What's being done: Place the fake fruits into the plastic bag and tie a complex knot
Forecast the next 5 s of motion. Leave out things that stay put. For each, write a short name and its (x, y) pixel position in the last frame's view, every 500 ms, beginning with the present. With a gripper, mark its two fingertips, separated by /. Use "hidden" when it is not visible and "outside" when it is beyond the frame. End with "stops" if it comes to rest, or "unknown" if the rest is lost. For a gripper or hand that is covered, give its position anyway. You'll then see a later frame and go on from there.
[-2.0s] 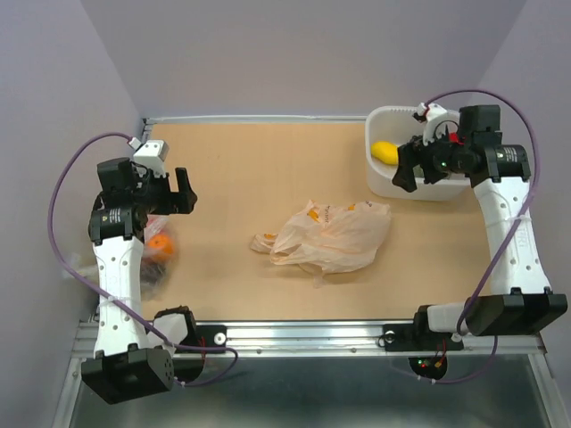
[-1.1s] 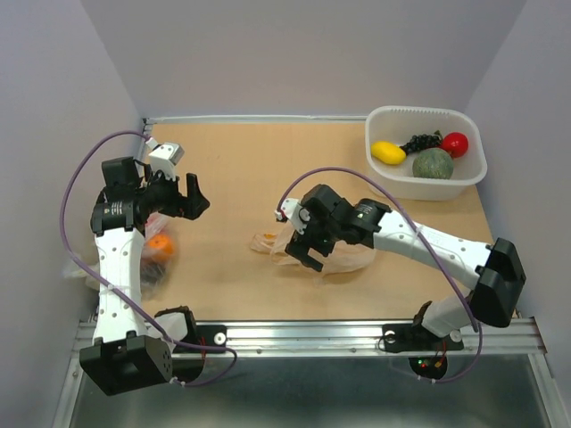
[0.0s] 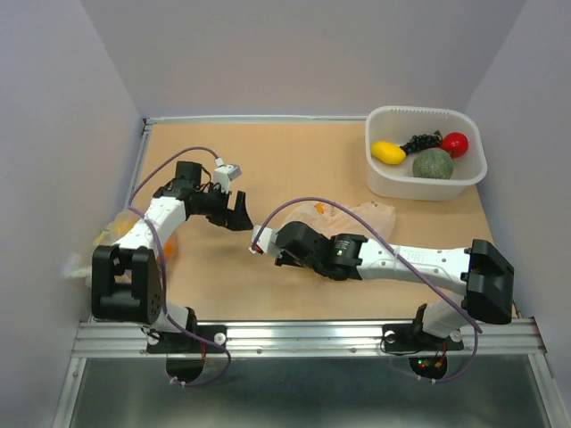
pale orange printed plastic bag: (335, 235) (335, 235) (280, 166) (225, 96) (228, 178) (269, 184) (277, 180) (277, 182) (282, 196) (274, 189) (268, 162)
robot's left gripper: (233, 219)/(251, 226) (257, 232)/(273, 233) (265, 233)/(265, 233) (195, 104)/(195, 104) (236, 191)/(236, 191) (252, 137)/(252, 137) (261, 130)/(261, 130) (275, 137)/(275, 137) (284, 153)/(284, 153) (223, 160)/(248, 166) (230, 190)/(249, 187)
robot's right gripper: (293, 243)/(293, 243) (293, 240)/(293, 240) (294, 218)/(294, 218) (337, 105)/(337, 105) (292, 191)/(313, 172) (286, 174)/(305, 148) (290, 162)/(291, 161) (282, 164)/(304, 138) (276, 183)/(285, 164) (282, 164)/(282, 164) (276, 144)/(276, 144)

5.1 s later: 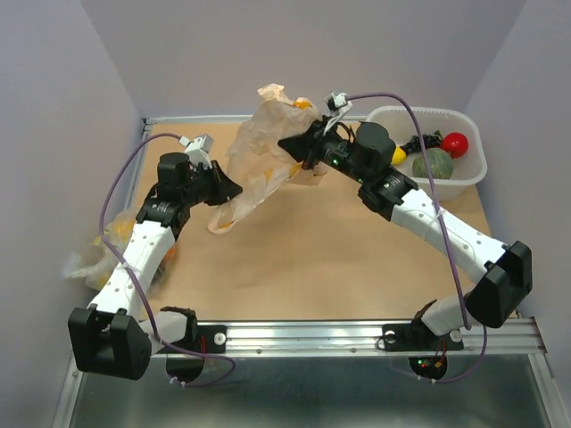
pale orange printed plastic bag: (267, 155) (278, 196) (281, 223) (281, 227) (282, 225) (285, 223) (278, 212) (271, 199) (268, 191) (266, 193) (264, 195)
robot's left gripper: (240, 188)/(240, 188) (226, 191)/(226, 191) (236, 203)/(236, 203) (244, 196)/(244, 196) (247, 192)/(247, 192) (252, 191)/(252, 191) (200, 131)/(225, 142) (197, 186)/(221, 188) (234, 197)/(254, 199) (237, 173)/(237, 173) (244, 172)/(244, 172)
robot's right gripper: (281, 137)/(281, 137) (318, 169)/(334, 166) (317, 176)/(337, 150) (292, 216)/(294, 185) (279, 193)/(284, 161) (280, 199)/(287, 180) (287, 193)/(287, 193) (288, 176)/(288, 176) (280, 180)/(280, 180) (293, 179)/(293, 179) (290, 175)/(306, 171)

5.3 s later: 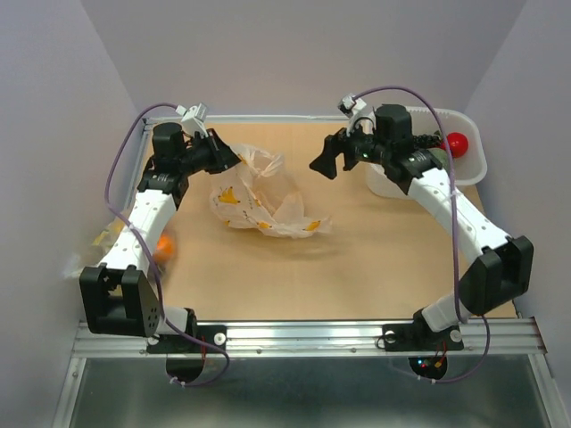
pale orange printed plastic bag: (262, 197) (267, 198) (268, 197) (270, 196) (273, 197) (278, 200) (283, 203) stops
yellow lemon: hidden (388, 152) (387, 152) (387, 152) (371, 160) (346, 173) (320, 186) (292, 178) (282, 197) stops
robot's left gripper: (243, 156)/(243, 156) (253, 165)/(253, 165) (256, 165)/(256, 165) (257, 166)/(257, 166) (257, 165)/(257, 165) (261, 161)/(261, 161) (265, 162)/(265, 162) (268, 167)/(268, 167) stops
robot's right gripper: (311, 164)/(329, 148) (388, 132)/(413, 128) (391, 152)/(414, 147) (383, 164)/(402, 157) (387, 144)/(405, 138) (374, 158)/(392, 148) (326, 202)/(341, 187) (295, 196)/(311, 185) (311, 190)/(329, 181) (402, 116)/(429, 114) (446, 129)/(473, 132)

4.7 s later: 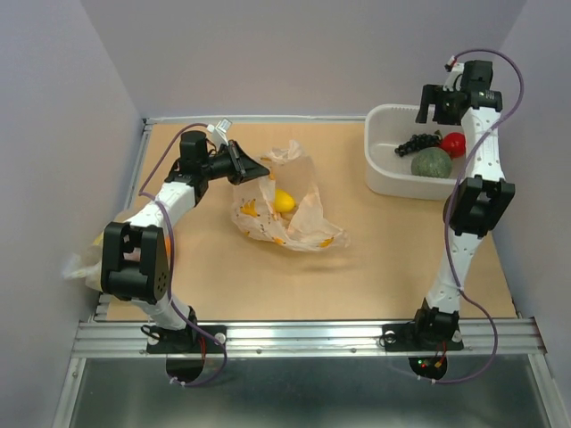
round red apple: (454, 144) (454, 144) (453, 144) (445, 139) (433, 128) (352, 172) (305, 189) (287, 188) stops
robot's right gripper: (418, 120)/(444, 121) (451, 129)/(479, 131) (446, 138)/(473, 141) (443, 140)/(465, 144) (433, 122)/(456, 125) (340, 183)/(354, 173) (288, 193)/(305, 186) (289, 179)/(310, 170) (379, 134)/(405, 131) (432, 143)/(460, 146) (425, 143)/(449, 148)

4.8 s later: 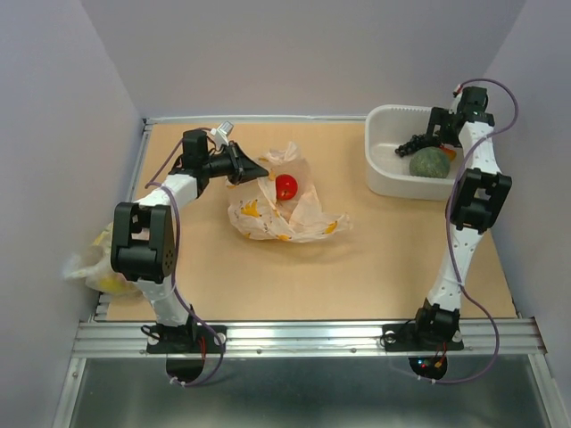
bunch of dark grapes: (418, 143) (418, 143) (417, 141) (426, 102) (409, 118) (343, 155) (297, 185) (280, 214) (278, 220) stops
green melon with stem: (429, 164) (429, 164) (429, 164) (429, 164) (429, 164) hidden (429, 164) hidden (429, 164) (429, 164) (415, 157)
robot's right gripper: (428, 141)/(454, 145) (429, 143)/(438, 145) (431, 137)/(431, 137) (438, 99)/(438, 99) (425, 111)/(425, 111) (350, 147)/(350, 147) (304, 177)/(304, 177) (304, 189)/(322, 176) (423, 129)/(450, 129) (428, 170)/(453, 171) (394, 159)/(412, 159)

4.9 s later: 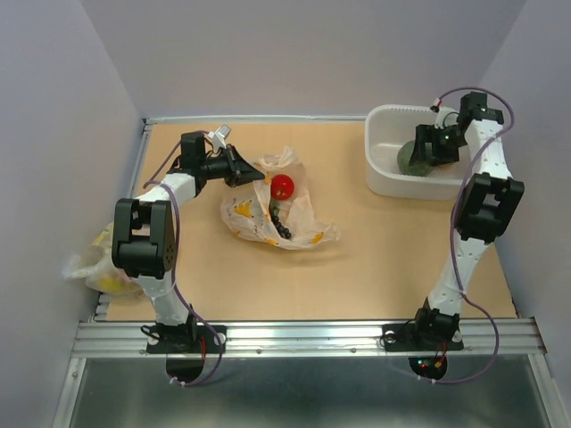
pale orange printed plastic bag: (276, 204) (276, 202) (276, 201) (274, 200) (273, 199) (272, 199) (272, 199) (272, 199) (272, 199) (266, 201) (261, 197)
round red apple: (281, 187) (281, 187) (281, 187) (280, 186) (279, 185) (279, 185) (279, 185) (279, 185) hidden (271, 183) (267, 177)
bunch of dark grapes: (278, 221) (278, 219) (278, 218) (277, 217) (276, 214) (276, 214) (276, 214) (276, 214) (276, 214) (268, 219) (262, 221)
green melon with stem: (417, 159) (409, 152) (401, 147) (395, 145) (391, 144) (389, 138) (391, 122) (360, 129) (309, 167) (272, 191) (260, 177)
robot's left gripper: (264, 175)/(264, 175) (263, 175)/(263, 175) (263, 173)/(263, 173) (261, 173)/(261, 173) (257, 172)/(257, 172) (257, 171)/(257, 171) (257, 171)/(257, 171) (257, 171)/(257, 171) (259, 168)/(259, 168) (261, 165)/(261, 165) (261, 162)/(261, 162)
robot's right gripper: (409, 164)/(429, 165) (391, 145)/(410, 144) (416, 159)/(433, 153) (398, 175)/(415, 170) (407, 170)/(407, 170) (419, 144)/(419, 144) (421, 125)/(421, 125) (406, 112)/(406, 112) (337, 163)/(337, 163) (296, 184)/(296, 184) (283, 162)/(283, 162)

